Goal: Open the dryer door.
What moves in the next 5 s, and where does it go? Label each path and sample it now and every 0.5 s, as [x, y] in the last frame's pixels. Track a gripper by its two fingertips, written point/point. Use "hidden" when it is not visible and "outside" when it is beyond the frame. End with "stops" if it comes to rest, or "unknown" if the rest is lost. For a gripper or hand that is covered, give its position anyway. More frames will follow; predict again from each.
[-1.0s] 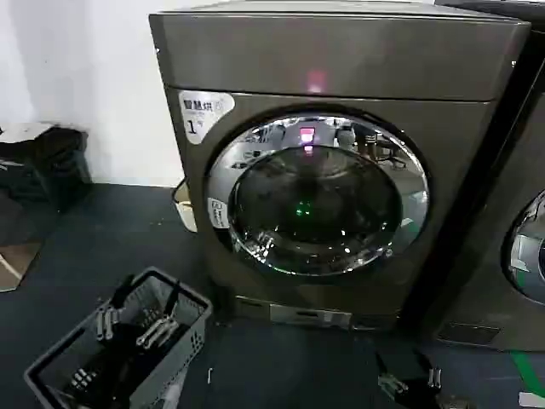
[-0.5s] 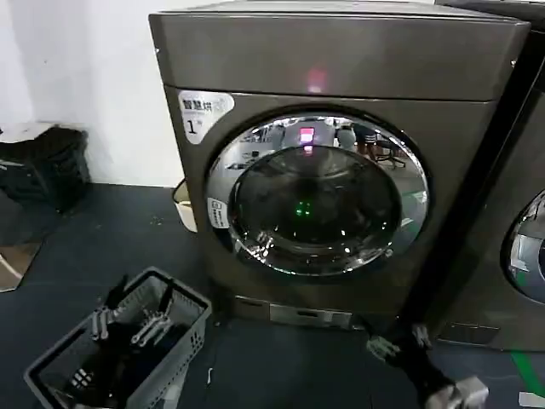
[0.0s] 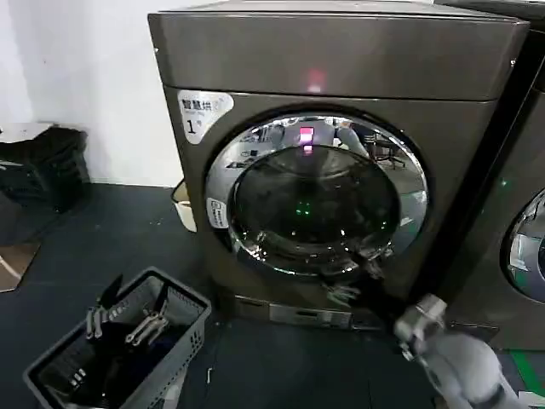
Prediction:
round glass dryer door: [317, 195] [317, 195] [317, 195] [317, 195] [313, 204] [312, 225] [322, 256] [324, 261] [340, 271] [411, 295] [503, 296]
left gripper: [121, 273]/[166, 279] [126, 279]/[172, 285] [129, 279]/[175, 287] [126, 278]/[170, 285] [105, 265]/[145, 274] [66, 236]/[102, 247] [105, 226]/[136, 237] [180, 224]/[206, 244] [261, 239]/[286, 269] [344, 257]/[373, 296] [413, 262]/[433, 303]
right gripper: [313, 273]/[349, 251] [245, 256]/[279, 230] [215, 237]/[243, 217] [201, 241]/[228, 217] [200, 273]/[223, 237] [225, 337]/[234, 288] [277, 383]/[279, 326] [357, 347]/[361, 302] [433, 328]/[450, 291] outside outside

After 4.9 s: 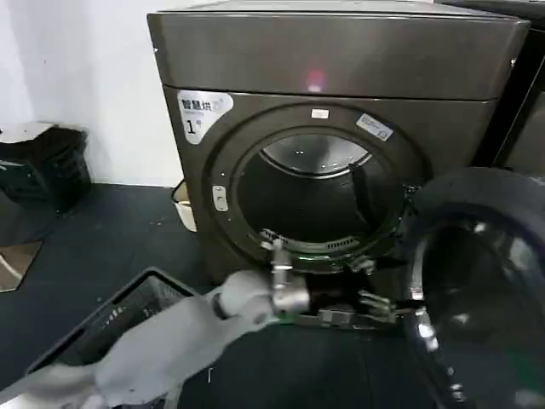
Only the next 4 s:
round glass dryer door: [501, 298] [512, 285] [523, 273] [528, 268] stops
left gripper: [407, 262]/[426, 303] [437, 259]/[460, 301] [467, 255]/[495, 298] [454, 255]/[482, 298] [412, 257]/[437, 301] [358, 258]/[381, 301] [253, 259]/[274, 296] [169, 270]/[172, 304] [127, 280]/[113, 314]

